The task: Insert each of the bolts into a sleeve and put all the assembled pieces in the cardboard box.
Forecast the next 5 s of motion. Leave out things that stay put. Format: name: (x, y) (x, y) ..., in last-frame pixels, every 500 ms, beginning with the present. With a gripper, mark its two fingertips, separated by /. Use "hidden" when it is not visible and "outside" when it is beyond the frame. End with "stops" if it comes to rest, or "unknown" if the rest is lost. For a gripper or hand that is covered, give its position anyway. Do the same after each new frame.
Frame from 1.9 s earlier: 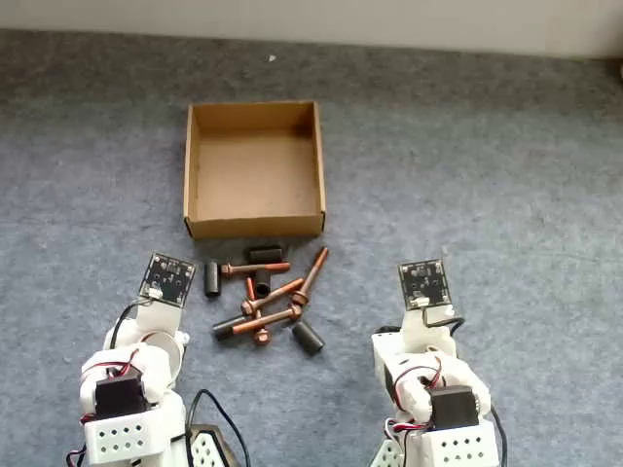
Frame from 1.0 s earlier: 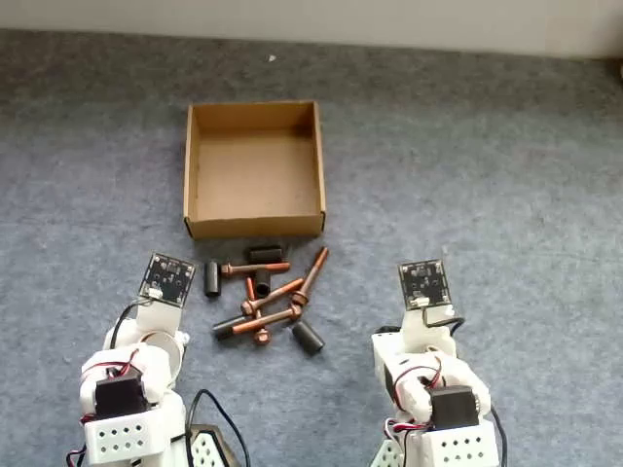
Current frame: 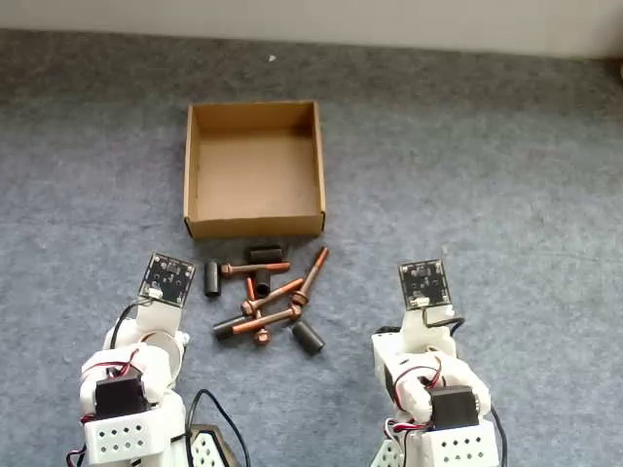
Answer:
black sleeve: (308, 337) (308, 337) (308, 337) hidden hidden hidden hidden hidden hidden (380, 260) (409, 250)
left gripper: (156, 345)/(165, 347) (156, 345)/(165, 347) (156, 345)/(165, 347) (156, 345)/(165, 347) (156, 345)/(165, 347) (156, 345)/(165, 347) (156, 345)/(165, 347) (156, 345)/(165, 347) (156, 345)/(165, 347) (157, 332)/(167, 335) (175, 289)/(185, 294)
right gripper: (396, 332)/(407, 331) (389, 320)/(401, 317) (382, 307)/(396, 303) (363, 310)/(379, 303) (337, 323)/(356, 311) (310, 336)/(333, 319) (299, 344)/(323, 326) (300, 343)/(318, 329) (314, 321)/(331, 311) (352, 281)/(372, 276) (398, 250)/(421, 253)

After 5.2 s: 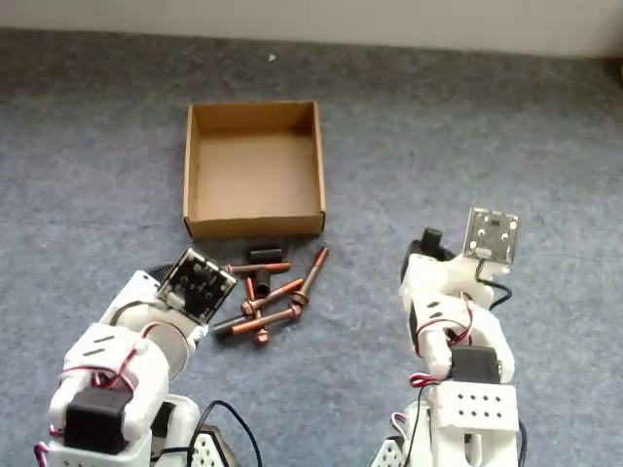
black sleeve: (429, 244) (433, 240) (431, 243) (420, 245) (418, 245) (418, 244) (412, 245) (398, 246) (371, 257) (340, 270) (296, 277)
copper bolt: (268, 319) (268, 319) (268, 319) hidden hidden hidden hidden hidden hidden hidden (226, 212)
left gripper: (187, 265)/(197, 270) (228, 268)/(236, 279) (259, 282)/(266, 304) (273, 296)/(281, 322) (275, 304)/(281, 323) (275, 306)/(280, 320) (273, 295)/(278, 306) (266, 269)/(274, 280) (248, 246)/(262, 253) (227, 223)/(248, 227) (208, 201)/(236, 199)
right gripper: (417, 242)/(441, 248) (421, 238)/(446, 243) (418, 240)/(444, 244) (407, 242)/(433, 243) (405, 242)/(430, 243) (405, 241)/(430, 243) (399, 242)/(425, 243) (385, 245)/(411, 243) (357, 257)/(382, 252) (326, 272)/(349, 263) (283, 286)/(305, 267)

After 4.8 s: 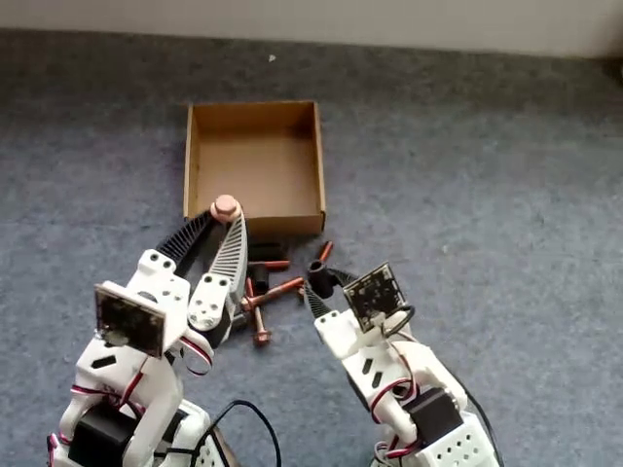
black sleeve: (320, 278) (271, 275) (269, 265) (271, 263) hidden hidden (286, 255) (301, 250) (315, 242) (321, 238) (326, 236)
copper bolt: (230, 218) (226, 208) (244, 218) (254, 223) (265, 232) (275, 239) (285, 247) (302, 245) (316, 239) (322, 236) (326, 234)
left gripper: (215, 209)/(240, 211) (204, 194)/(235, 189) (220, 201)/(252, 196) (231, 205)/(262, 201) (246, 215)/(275, 214) (260, 223)/(289, 225) (274, 228)/(302, 234) (287, 234)/(309, 247) (288, 235)/(310, 250) (250, 245)/(272, 258) (204, 258)/(225, 267)
right gripper: (306, 282)/(328, 270) (259, 288)/(281, 261) (257, 282)/(276, 249) (260, 280)/(276, 245) (267, 279)/(284, 243) (276, 275)/(294, 240) (284, 270)/(305, 235) (294, 260)/(318, 228) (304, 248)/(331, 220) (309, 242)/(337, 218) (312, 236)/(342, 218)

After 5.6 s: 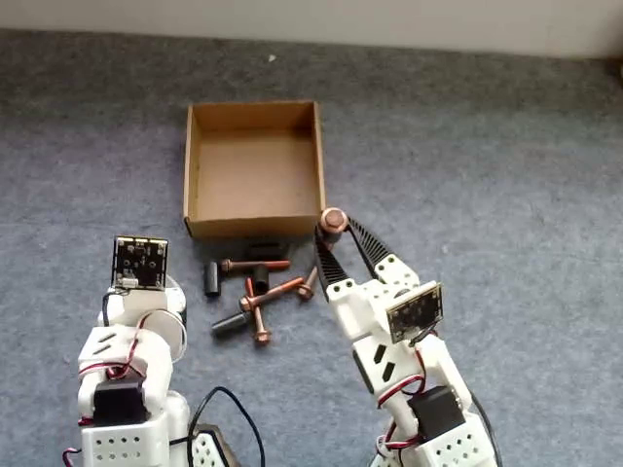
black sleeve: (331, 233) (338, 242) (336, 221) (289, 180) (276, 188) (274, 187) hidden (283, 193) stops
copper bolt: (331, 233) (338, 242) (337, 222) (291, 179) (277, 189) (277, 189) (282, 192) stops
left gripper: (149, 272)/(169, 278) (165, 289)/(187, 295) (165, 289)/(187, 295) (165, 289)/(187, 295) (165, 289)/(187, 295) (165, 289)/(187, 295) (164, 289)/(186, 295) (156, 291)/(178, 296) (145, 295)/(166, 298) (139, 297)/(161, 299) (139, 297)/(161, 299)
right gripper: (316, 230)/(349, 217) (324, 239)/(352, 230) (320, 219)/(349, 207) (275, 179)/(302, 166) (265, 190)/(287, 179) (264, 188)/(288, 176) (269, 179)/(299, 167) (279, 195)/(309, 185) (265, 252)/(294, 241) (251, 278)/(277, 267) (258, 290)/(281, 279)

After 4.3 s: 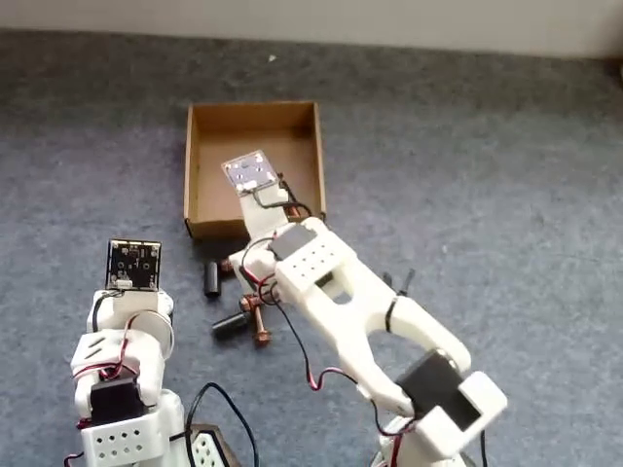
copper bolt: (271, 294) (273, 301) (279, 312) (282, 323) stops
left gripper: (139, 297)/(161, 299) (139, 297)/(161, 299) (139, 297)/(161, 299) (139, 297)/(161, 299) (139, 297)/(161, 299) (139, 297)/(161, 299) (139, 297)/(161, 299) (141, 297)/(162, 299) (141, 296)/(162, 298) (148, 285)/(167, 286) (167, 261)/(182, 259)
right gripper: (251, 272)/(278, 261) (250, 286)/(275, 275) (270, 297)/(290, 285) (290, 308)/(308, 297) (309, 314)/(327, 303) (328, 319)/(346, 310) (347, 325)/(365, 316) (351, 323)/(370, 314) (356, 301)/(376, 294) (365, 286)/(385, 281) (372, 271)/(394, 268)

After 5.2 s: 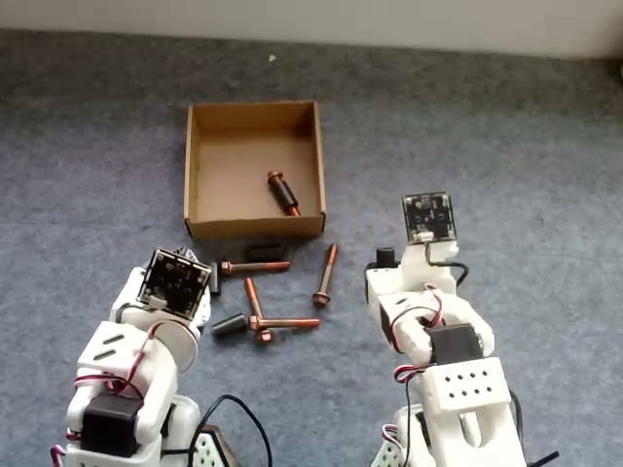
black sleeve: (386, 262) (399, 256) (412, 251) stops
copper bolt: (282, 323) (282, 323) (282, 323) hidden hidden (209, 277) (200, 284) (216, 289) (230, 292) stops
left gripper: (175, 251)/(188, 248) (217, 276)/(231, 285) (259, 301)/(275, 322) (269, 309)/(280, 324) (259, 294)/(268, 303) (208, 280)/(219, 281) (190, 287)/(198, 277) (180, 279)/(201, 248) (175, 272)/(201, 241) (181, 273)/(201, 275) (195, 286)/(212, 295)
right gripper: (375, 265)/(397, 263) (387, 259)/(410, 258) (400, 253)/(424, 254) stops

